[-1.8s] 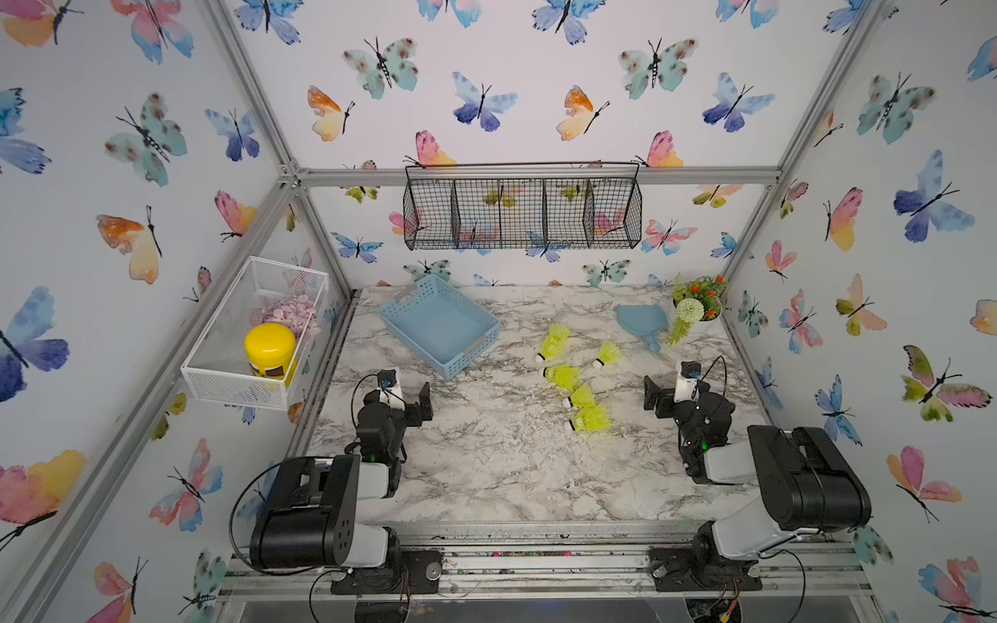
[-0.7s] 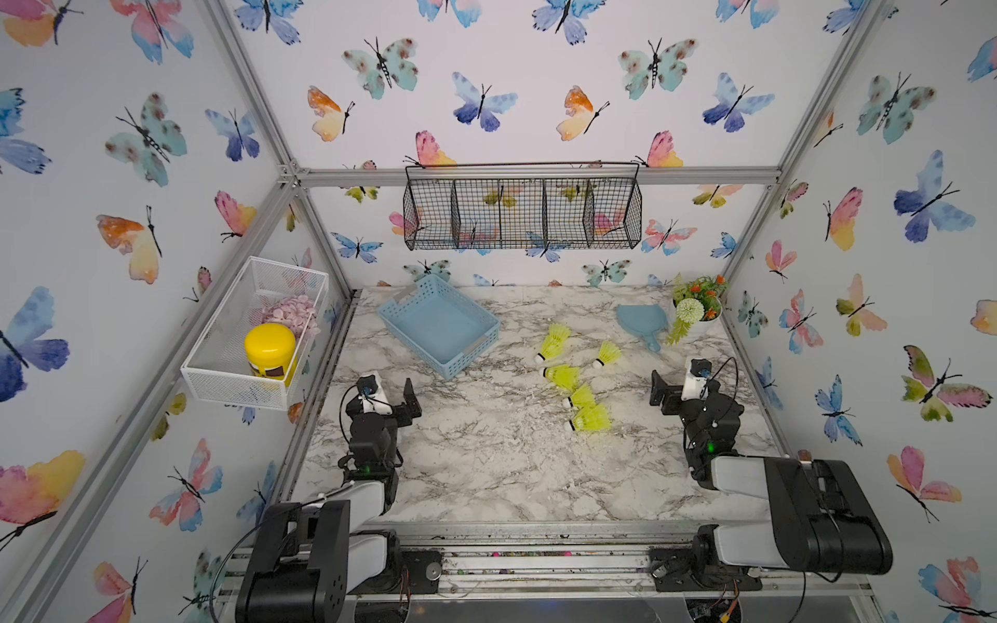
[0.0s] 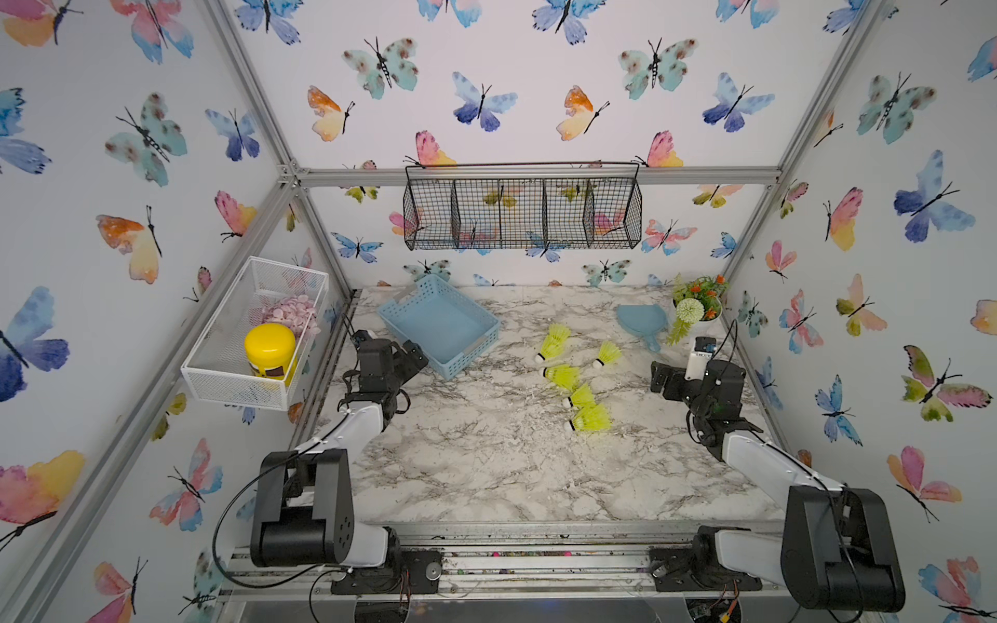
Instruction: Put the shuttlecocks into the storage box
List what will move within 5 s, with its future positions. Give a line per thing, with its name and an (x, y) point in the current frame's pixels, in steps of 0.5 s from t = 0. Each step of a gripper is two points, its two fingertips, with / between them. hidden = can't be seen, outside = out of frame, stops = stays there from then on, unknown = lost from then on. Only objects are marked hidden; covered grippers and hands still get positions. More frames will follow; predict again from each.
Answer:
light blue storage basket: (439, 326) (439, 326) (439, 326) (448, 331) (465, 354) (492, 386) (506, 399) stops
left gripper: (393, 349)/(414, 343) (408, 336)/(425, 343) (416, 343)/(426, 347) (422, 347)/(429, 352) (430, 366)/(437, 373) (449, 395)/(453, 403) (461, 408)/(464, 414) (464, 402)/(470, 412) (460, 396)/(466, 407) stops
right gripper: (653, 363)/(682, 366) (650, 366)/(678, 369) (649, 367)/(677, 370) (648, 368)/(676, 371) (647, 368)/(675, 371) (643, 371)/(670, 372) (637, 378)/(660, 376) (628, 386)/(649, 379) (612, 376)/(629, 366) (597, 364)/(609, 351) (590, 365)/(600, 348)

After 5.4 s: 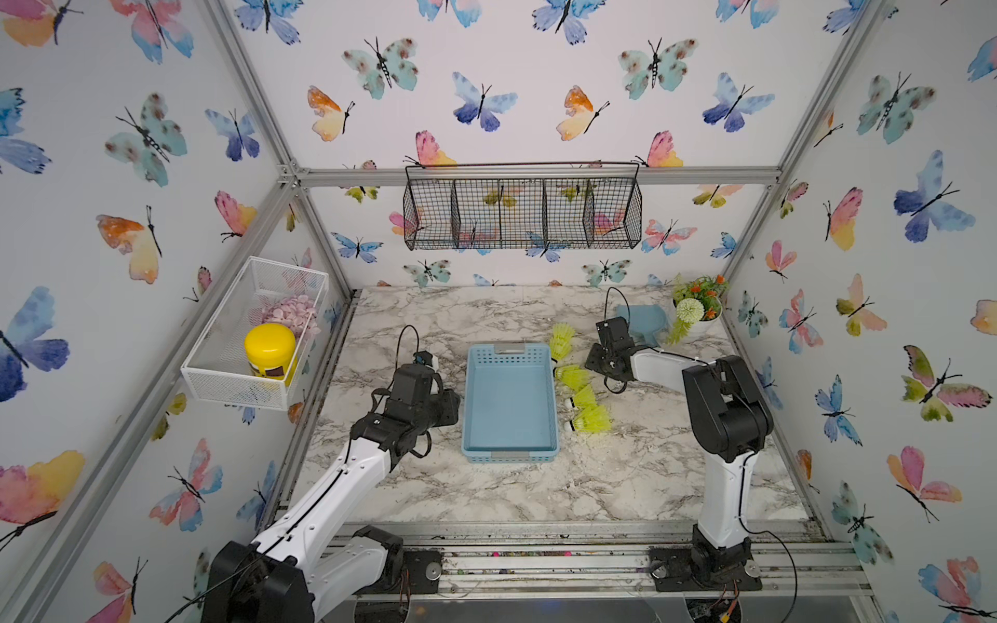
yellow shuttlecock: hidden (604, 350) (604, 347) (591, 335) (565, 344) (555, 351) (552, 357) (548, 363) (531, 369) stops
left gripper: (455, 392)/(461, 403) (455, 392)/(461, 403) (460, 389)/(467, 399) (495, 347)/(504, 358) (528, 335)/(539, 349) (542, 346)/(552, 360) (543, 350)/(550, 361) (544, 354)/(548, 361) (526, 362)/(529, 369) stops
right gripper: (587, 366)/(597, 349) (595, 361)/(601, 354) (600, 357)/(606, 352) (591, 350)/(597, 345) (566, 365)/(573, 359) (553, 374)/(562, 367) (554, 380)/(565, 368) (555, 385)/(569, 369) (580, 380)/(595, 373) (591, 382)/(608, 377) (592, 382)/(609, 377)

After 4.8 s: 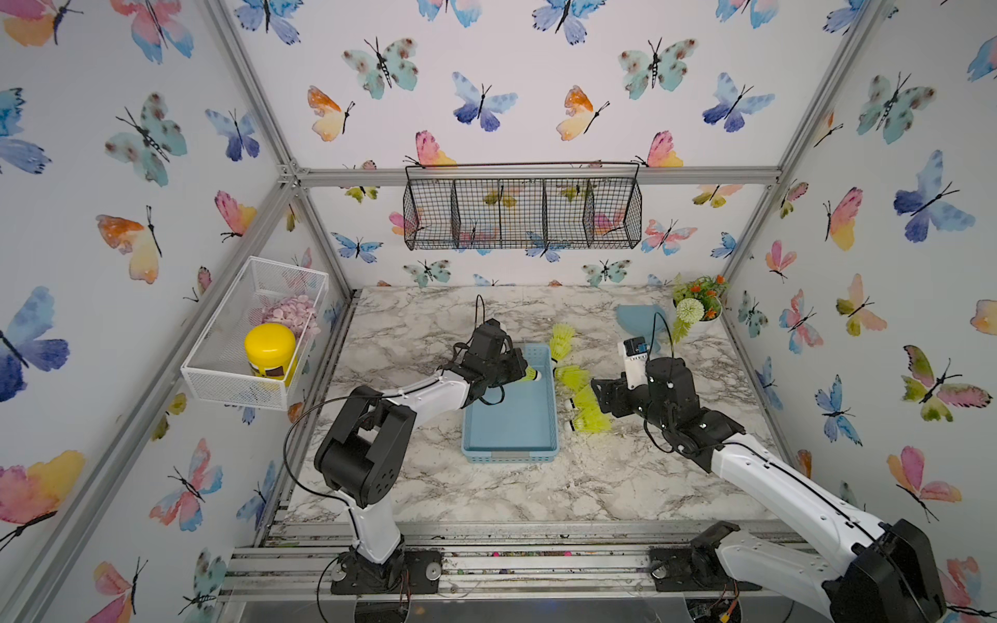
yellow shuttlecock: (595, 417) (595, 417) (595, 417) (595, 417) (595, 417) (595, 417) (595, 417) (603, 410) (611, 403) (609, 406) (602, 411)
left gripper: (522, 366)/(523, 374) (527, 366)/(527, 374) (528, 366)/(528, 374) (530, 355)/(534, 372) (519, 338)/(523, 355) (484, 345)/(492, 358) (474, 360)/(484, 371) (470, 358)/(480, 369) (467, 357)/(476, 368) stops
right gripper: (592, 382)/(609, 377) (592, 382)/(609, 377) (592, 383)/(609, 378) (592, 388)/(609, 383) (598, 403)/(614, 398) (602, 416)/(614, 408) (601, 419)/(611, 410) (605, 413)/(611, 404) (608, 406)/(612, 398) (605, 408)/(608, 400) (591, 405)/(599, 397)

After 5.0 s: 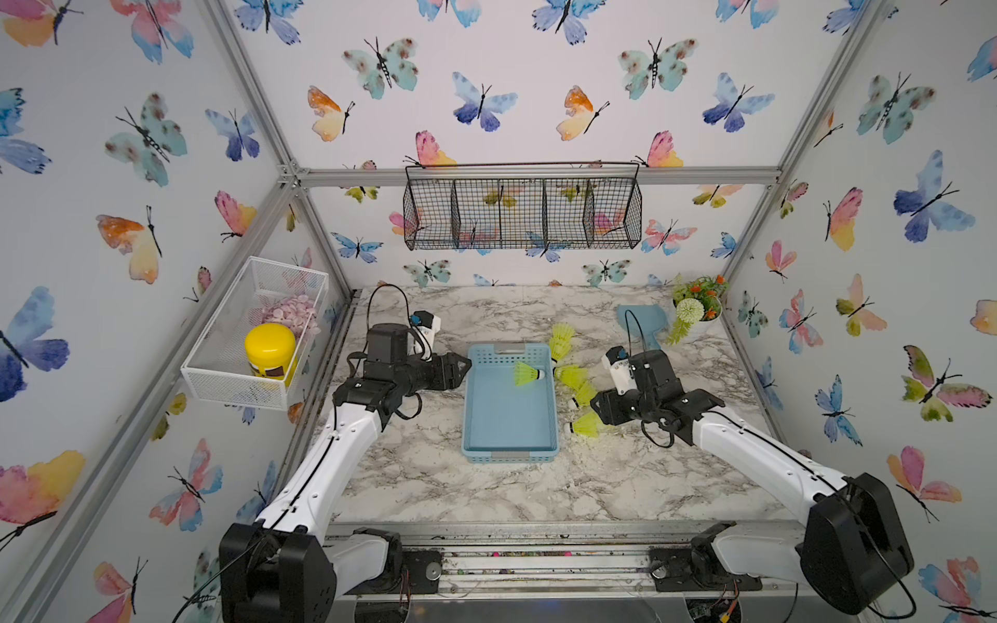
yellow shuttlecock: (601, 411) (604, 416) (604, 414) (593, 411) (592, 415) (600, 419) (606, 421) (606, 421) hidden hidden (622, 385)
left gripper: (463, 355)/(472, 366) (461, 355)/(470, 366) (459, 355)/(468, 364) (455, 354)/(464, 363) (469, 360)/(479, 370) (505, 375)/(514, 386) (599, 415)/(605, 431) (608, 410)/(611, 428) (607, 414)/(608, 424) (609, 408)/(611, 415) (619, 390)/(622, 398)
right gripper: (590, 405)/(598, 397) (615, 402)/(623, 391) (619, 415)/(624, 401) (604, 411)/(611, 398) (601, 403)/(609, 390) (604, 403)/(611, 390) (615, 416)/(623, 404) (615, 419)/(623, 407) (615, 420)/(622, 407) (622, 417)/(630, 404) (640, 409)/(647, 395)

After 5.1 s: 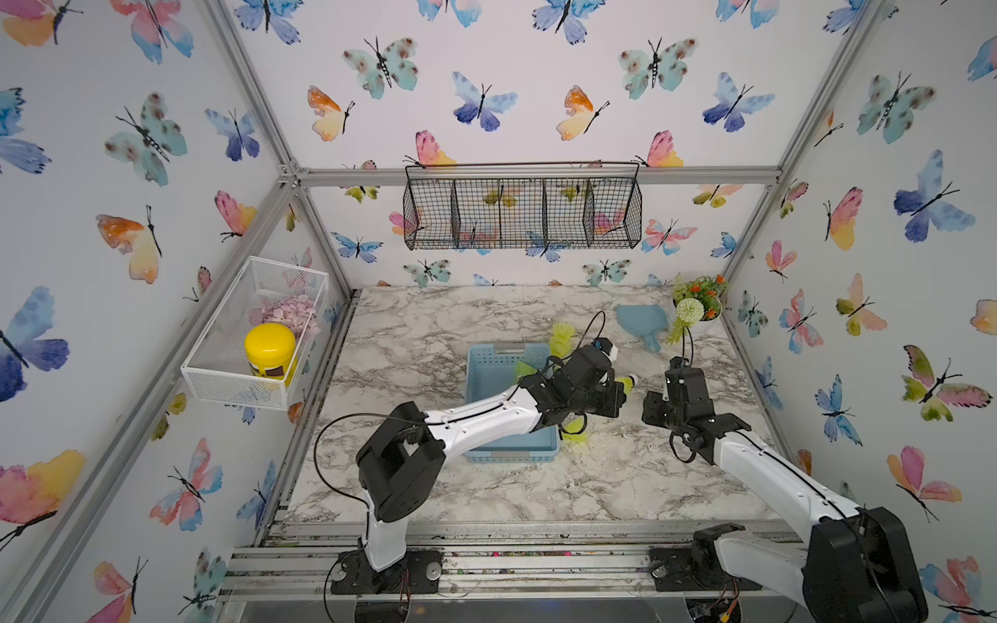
yellow shuttlecock: (622, 385) (533, 341) (505, 350) (492, 360) (493, 370) stops
left gripper: (620, 388)/(623, 396) (528, 349)/(531, 357) (497, 355)/(500, 363) (488, 361)/(491, 367) (492, 366)/(494, 373) (496, 368)/(497, 376) (497, 369)/(498, 378) (498, 370)/(498, 380) (494, 364)/(498, 377) (490, 353)/(497, 364) (469, 354)/(477, 363)
right gripper: (642, 408)/(650, 394) (629, 397)/(640, 388) (620, 396)/(634, 389) (618, 396)/(632, 389) (618, 396)/(632, 389) (618, 396)/(632, 390) (618, 397)/(632, 390) (618, 397)/(632, 391) (618, 397)/(632, 391) (616, 403)/(630, 397) (598, 418)/(612, 410)

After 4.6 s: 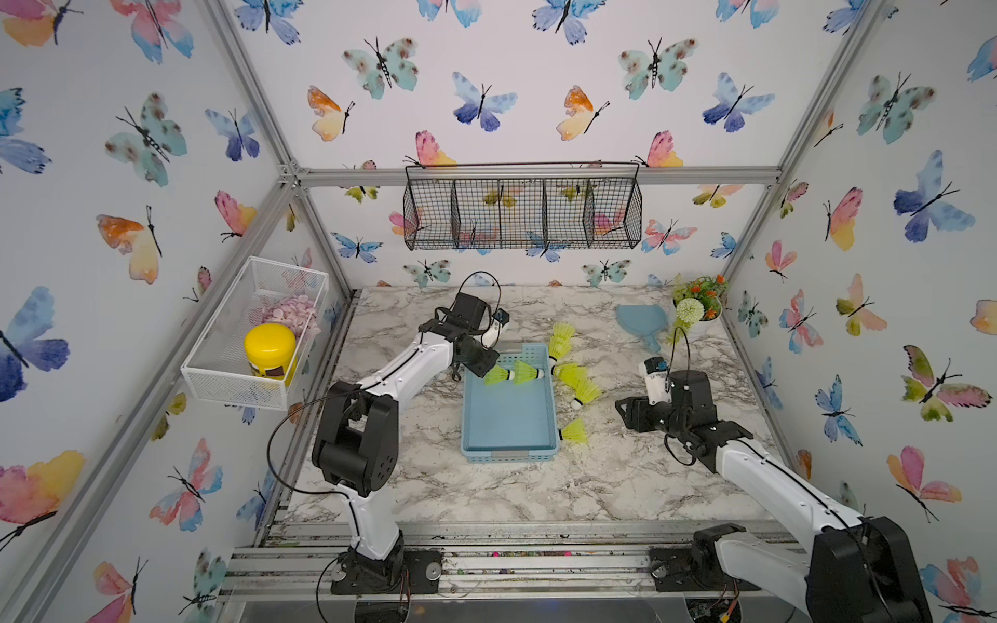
yellow shuttlecock: (572, 431) (572, 431) (572, 431) (583, 428) (602, 423) (606, 425) (606, 427) (606, 425) (604, 439) (590, 445) (584, 447)
left gripper: (489, 350)/(497, 361) (464, 354)/(472, 364) (458, 360)/(466, 370) (456, 364)/(466, 374) (456, 364)/(466, 374) (457, 364)/(466, 374) (458, 364)/(467, 374) (458, 364)/(467, 374) (458, 364)/(467, 374) (504, 385)/(515, 398) (557, 419)/(569, 434)
right gripper: (615, 405)/(629, 399) (593, 422)/(607, 413) (583, 431)/(593, 422) (588, 430)/(595, 423) (601, 430)/(609, 422) (599, 430)/(609, 420) (600, 403)/(609, 394) (603, 401)/(605, 390) (602, 418)/(603, 405) (599, 436)/(604, 419) (594, 443)/(602, 427)

